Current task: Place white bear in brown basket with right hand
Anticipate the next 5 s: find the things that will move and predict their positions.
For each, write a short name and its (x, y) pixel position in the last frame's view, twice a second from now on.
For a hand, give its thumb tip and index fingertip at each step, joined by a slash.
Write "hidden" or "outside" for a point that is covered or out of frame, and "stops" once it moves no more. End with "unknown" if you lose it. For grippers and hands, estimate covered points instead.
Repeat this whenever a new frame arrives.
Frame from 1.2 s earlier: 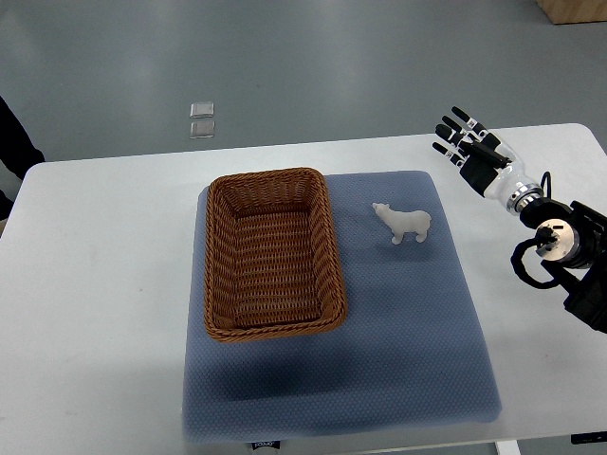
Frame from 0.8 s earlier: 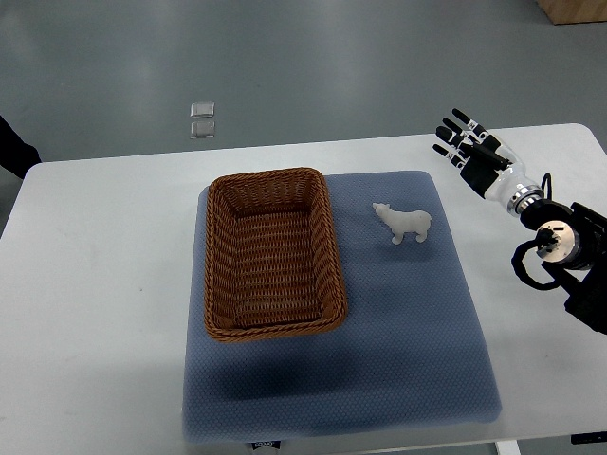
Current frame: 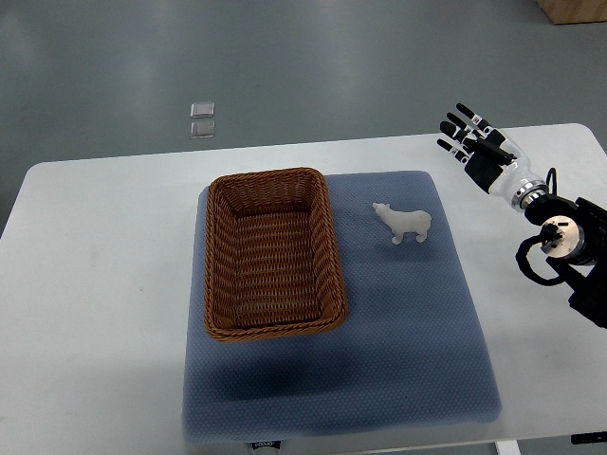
white toy bear: (403, 223) (403, 223) (403, 223) (403, 223) (403, 223) (403, 223) (403, 223) (400, 220) (383, 204) (355, 191) (304, 221)
black and white robot hand: (468, 141)/(458, 105) (475, 139)/(465, 103) (473, 140)/(464, 103) (472, 139)/(462, 102) (459, 148)/(447, 106) (423, 187)/(406, 133) (401, 227)/(378, 170) (407, 240)/(382, 191) (391, 220)/(372, 183) (363, 203)/(348, 175) (326, 208)/(300, 170)

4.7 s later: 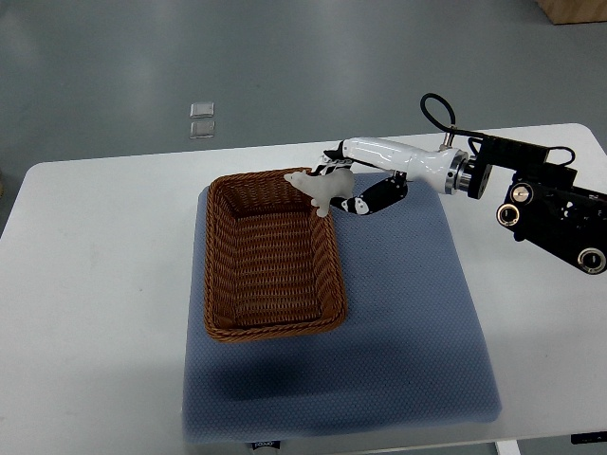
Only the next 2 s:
white toy bear: (322, 189) (292, 242) (263, 295) (257, 305) (257, 305)
black and white robot hand: (333, 202)/(314, 173) (321, 212)/(291, 169) (309, 222)/(268, 166) (347, 153)/(341, 93) (408, 125)/(428, 87)

